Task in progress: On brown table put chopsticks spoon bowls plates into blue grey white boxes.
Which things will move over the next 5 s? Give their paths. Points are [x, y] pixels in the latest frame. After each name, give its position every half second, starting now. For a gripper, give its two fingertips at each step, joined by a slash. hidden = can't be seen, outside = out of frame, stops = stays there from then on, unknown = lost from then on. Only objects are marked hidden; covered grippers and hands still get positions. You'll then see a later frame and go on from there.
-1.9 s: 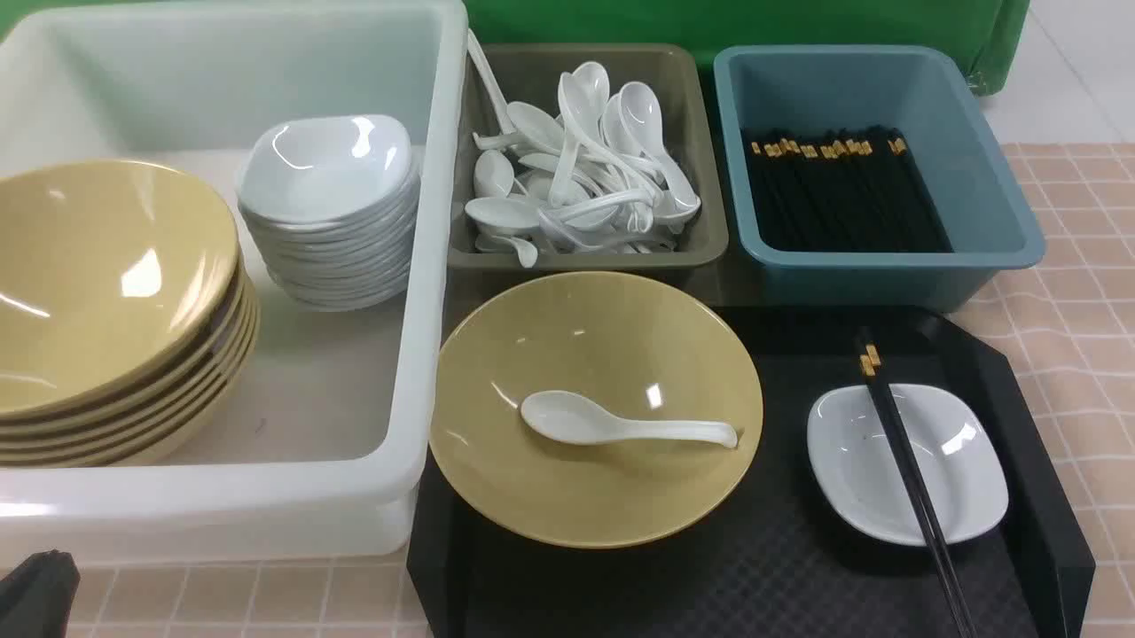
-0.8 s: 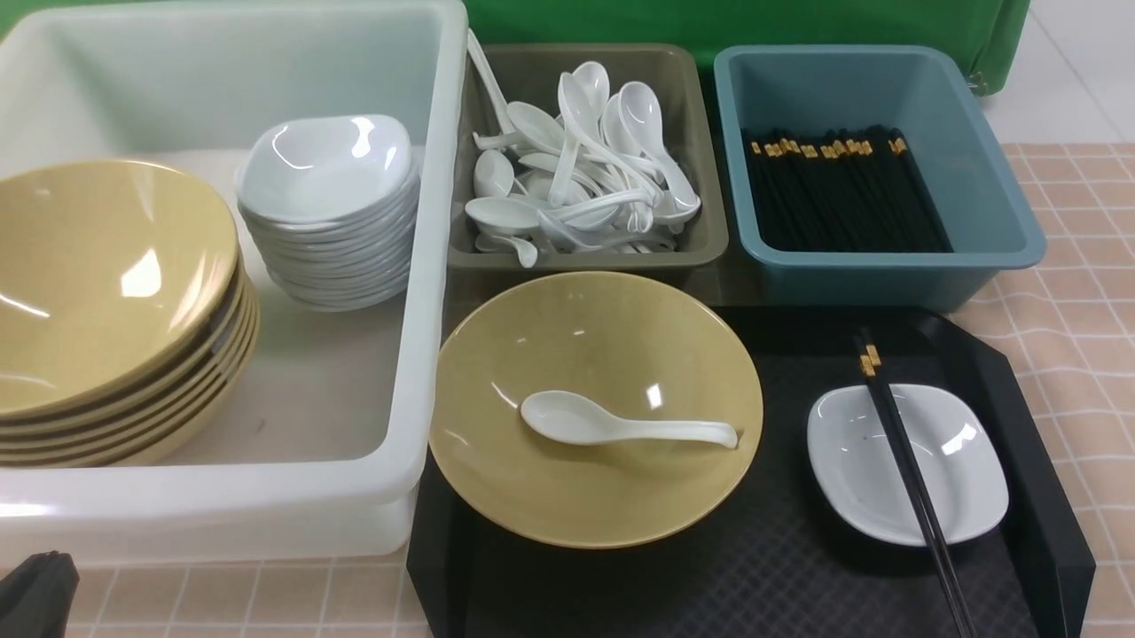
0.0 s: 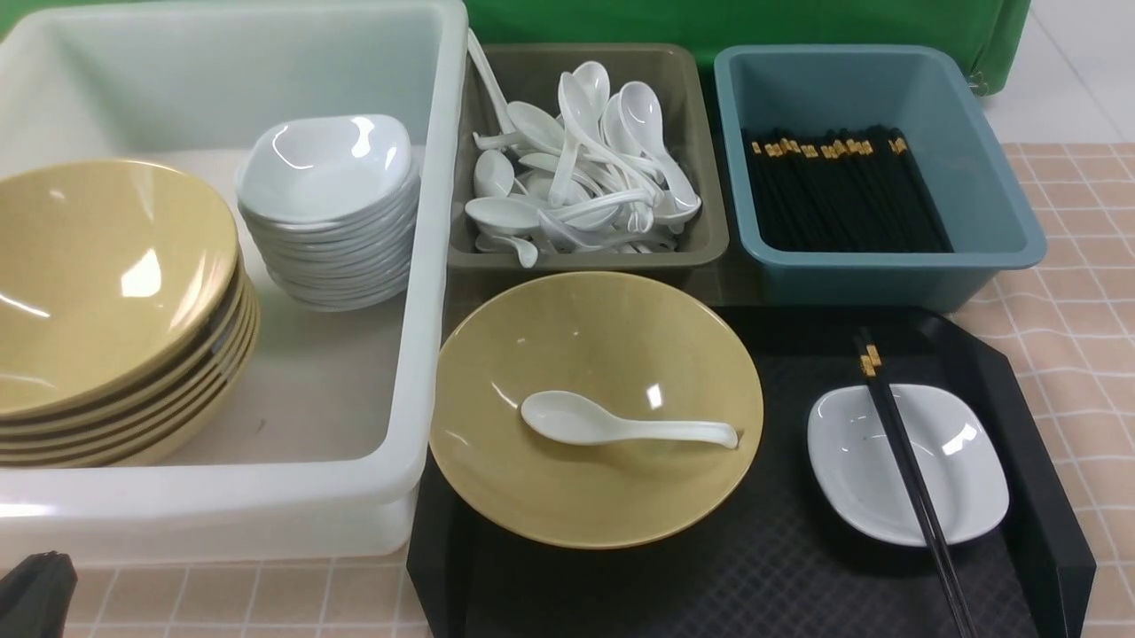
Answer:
black chopsticks: [915, 484] [915, 484] [915, 484] [915, 484] [918, 486] [920, 487] [915, 418] [905, 301] [896, 185] stops
robot's left gripper: [56, 573]/[56, 573] outside outside [68, 375]/[68, 375] [391, 394]/[391, 394] [511, 416]/[512, 416] [516, 415]/[516, 415] [530, 389]/[530, 389] [629, 84]/[629, 84] [579, 124]/[580, 125] [343, 221]/[344, 222]
robot's right gripper: outside outside outside outside [936, 466]/[946, 459] [879, 461]/[946, 427] [890, 472]/[920, 458] [906, 399]/[926, 389] [862, 24]/[884, 18] [866, 100]/[916, 88] [718, 129]/[763, 94]

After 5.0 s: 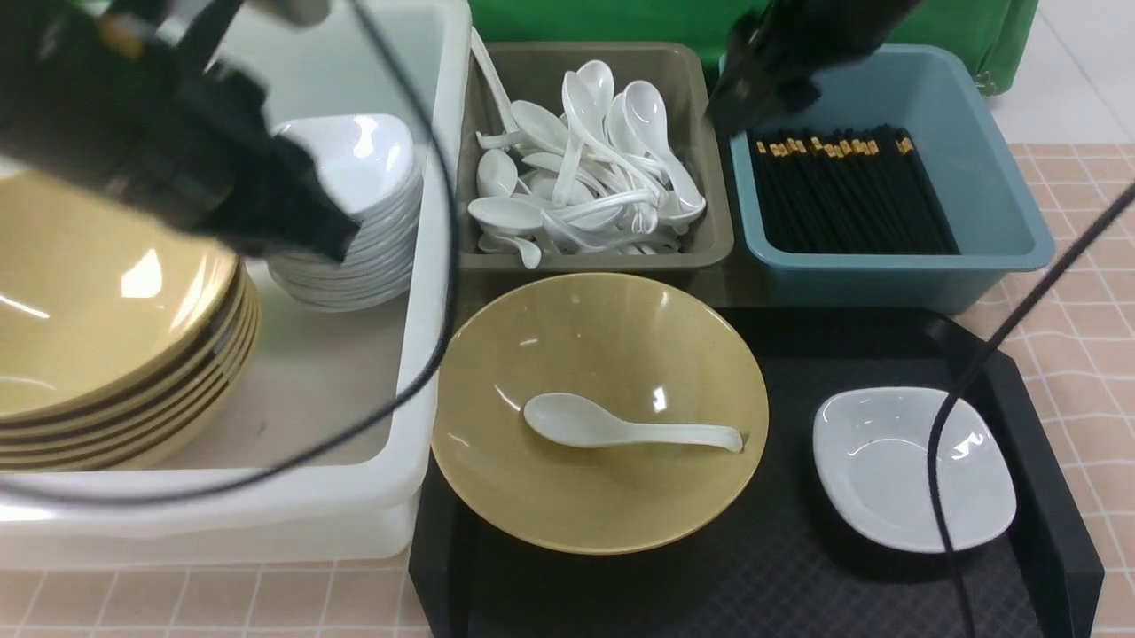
white soup spoon: [621, 422] [621, 422] [609, 347] [599, 142] [612, 146] stops
large yellow bowl: [598, 409] [598, 409] [598, 409] [598, 409] [598, 409] [598, 409] [598, 409] [598, 409] [632, 456] [665, 482] [688, 455]
robot's left gripper: [343, 221]/[344, 222] [338, 327]/[339, 328] [336, 305]/[337, 305] [373, 181]/[374, 181] [423, 169]/[424, 170] [527, 265]/[573, 302] [519, 282]/[565, 319] [496, 270]/[543, 306] [495, 279]/[542, 314] [557, 314]/[606, 343] [558, 354]/[604, 382]
robot's right gripper: [718, 129]/[763, 94] [649, 453]/[652, 398] [652, 447]/[654, 428] [621, 101]/[635, 87] [598, 86]/[668, 46] [710, 86]/[767, 42] [793, 307]/[830, 272] [715, 377]/[767, 347] [715, 400]/[727, 391] [769, 396]/[777, 389] [783, 376]/[813, 353]

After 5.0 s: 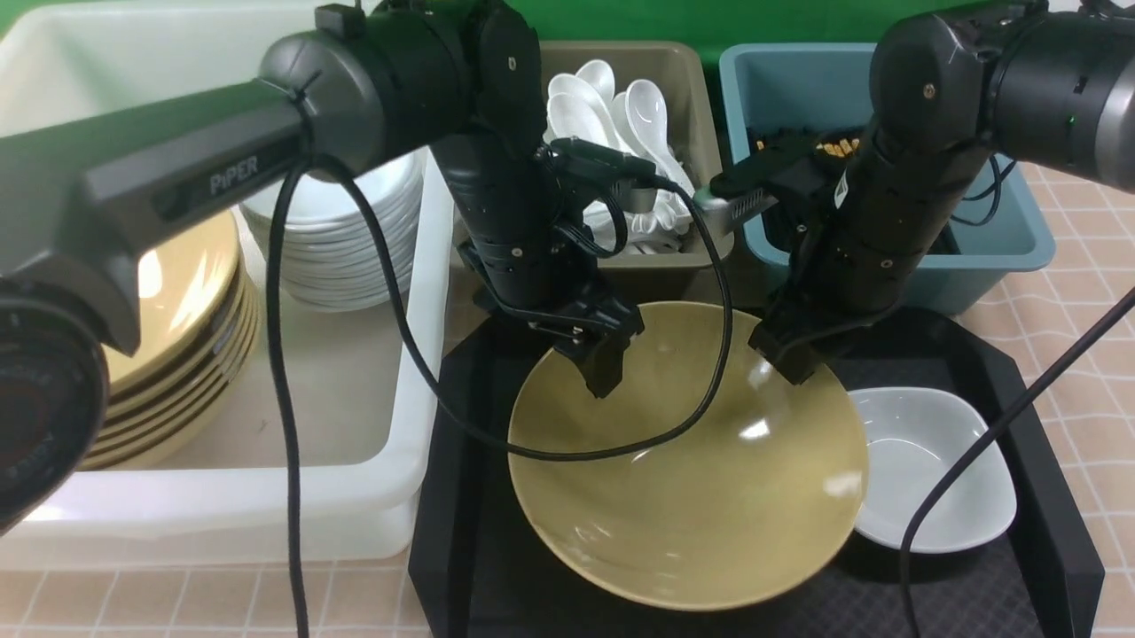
large yellow bowl: [688, 455] [688, 457] [692, 455] [695, 459] [695, 459] [696, 461] [615, 429] [186, 219] [57, 264] [66, 268] [67, 269]
robot's left gripper: [558, 354]/[604, 382] [543, 415]/[588, 443] [467, 202]/[468, 202] [572, 319]/[572, 319] [566, 346]/[618, 389] [565, 396]/[612, 436] [549, 310]/[550, 311] outside outside outside [542, 217]/[612, 240]
robot's right gripper: [783, 376]/[813, 353] [783, 245]/[839, 204] [880, 91]/[890, 82] [875, 76]/[880, 72] [877, 79]/[881, 74] [877, 79]/[882, 74] [876, 78]/[882, 72] [863, 43]/[869, 38] [861, 41]/[867, 35] [864, 44]/[870, 38] [1038, 192]/[1045, 187]

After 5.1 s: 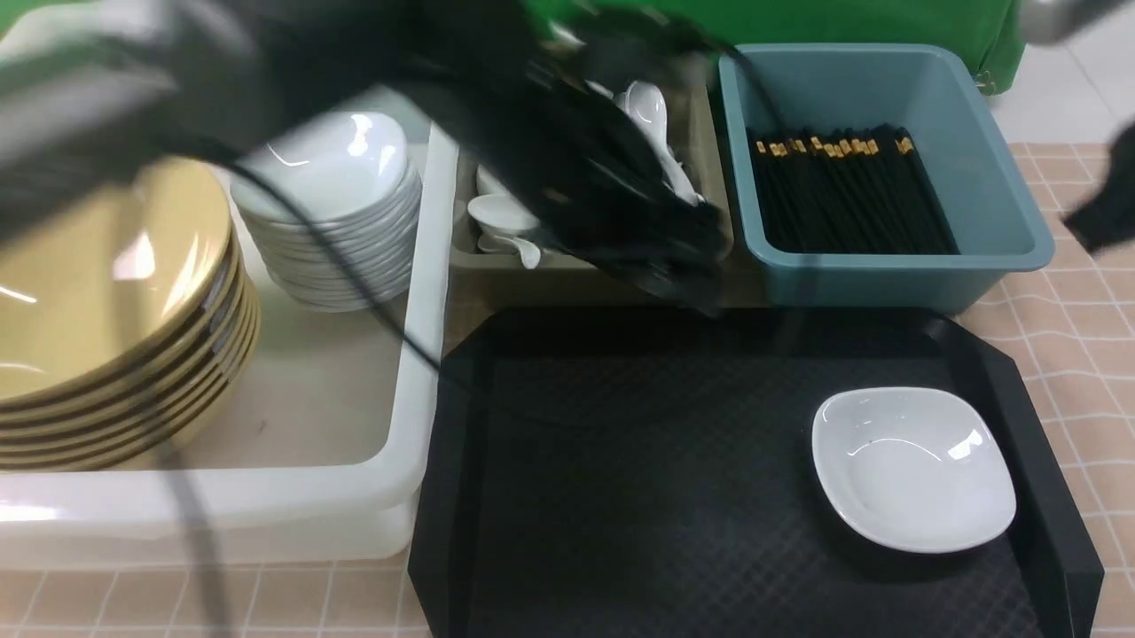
small white dish: [913, 468] [908, 466] [665, 281] [422, 95] [293, 85] [315, 144] [319, 158] stops
robot's left gripper: [648, 271]/[715, 300] [809, 397]/[868, 435] [838, 410]/[844, 413] outside [255, 65]/[256, 65] [234, 93]/[282, 106] outside outside outside outside outside
robot's right gripper: [1102, 234]/[1110, 229] outside outside [871, 209]/[876, 202] [686, 170]/[690, 163] [705, 176]/[711, 167] [844, 98]/[854, 85] [978, 124]/[994, 110] [1038, 205]/[1054, 188] [1029, 250]/[1045, 234] outside

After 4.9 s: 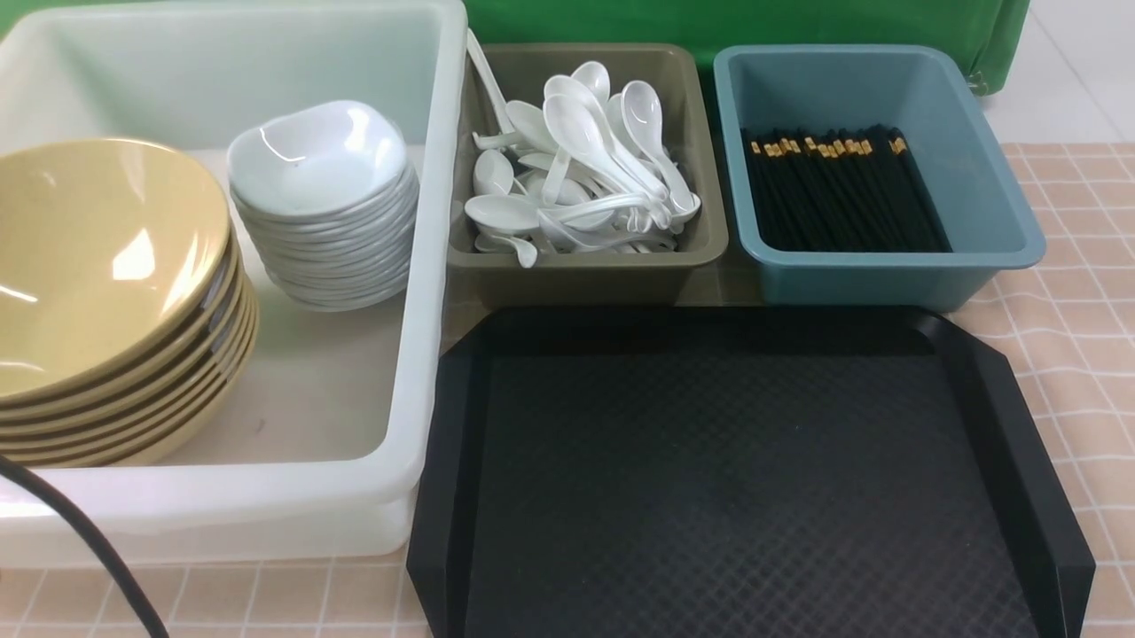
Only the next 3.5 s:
robot's left gripper: outside outside outside outside outside [61, 571]/[61, 571] stops

